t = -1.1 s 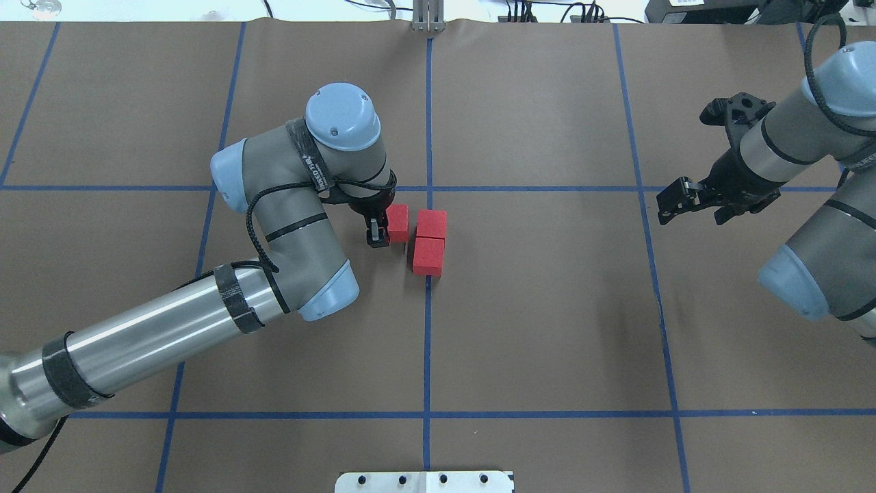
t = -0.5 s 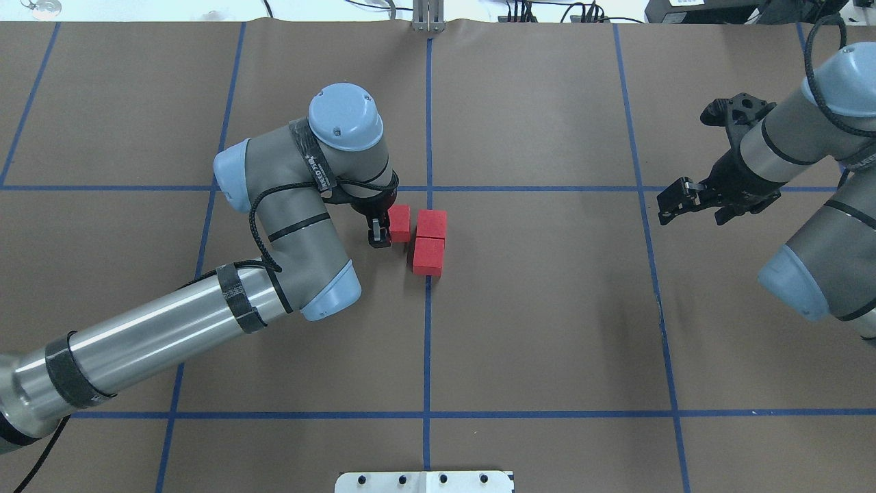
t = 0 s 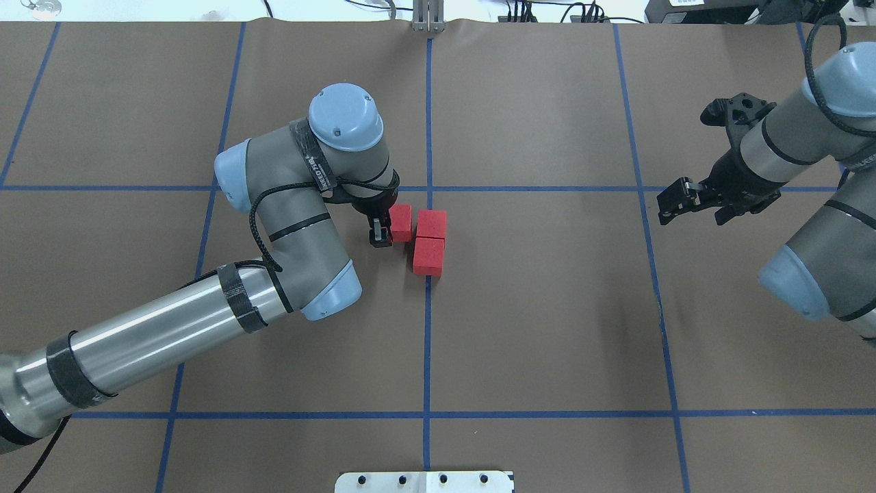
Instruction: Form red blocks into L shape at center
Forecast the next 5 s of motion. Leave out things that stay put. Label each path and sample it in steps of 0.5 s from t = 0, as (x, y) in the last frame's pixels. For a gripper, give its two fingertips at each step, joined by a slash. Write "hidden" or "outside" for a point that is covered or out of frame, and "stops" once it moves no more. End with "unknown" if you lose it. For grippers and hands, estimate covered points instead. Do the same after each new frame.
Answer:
robot's left gripper: (388, 239)/(387, 213) (390, 241)/(389, 215) (393, 241)/(392, 214) (393, 240)/(392, 214) (393, 240)/(392, 214) (394, 241)/(392, 215) (394, 240)/(393, 214) (394, 242)/(392, 211) (394, 247)/(392, 203) (395, 246)/(394, 201) (335, 268)/(348, 220)

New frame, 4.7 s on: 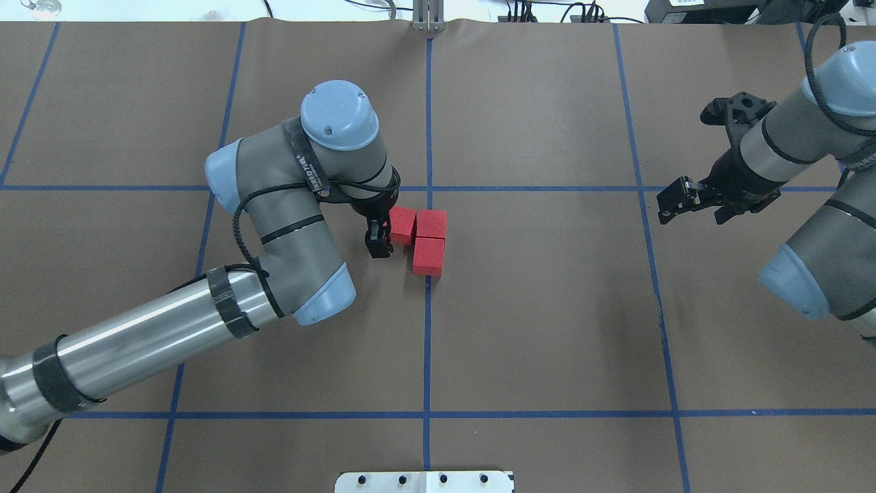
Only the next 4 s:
robot's left gripper: (389, 248)/(391, 203) (281, 286)/(304, 238) (129, 292)/(181, 261) outside/(48, 221) outside outside outside outside outside
robot's right gripper: (663, 220)/(716, 220) (664, 218)/(716, 218) (680, 201)/(734, 202) (773, 180)/(831, 186) (845, 182)/outside (851, 184)/outside (849, 181)/outside (865, 177)/outside outside

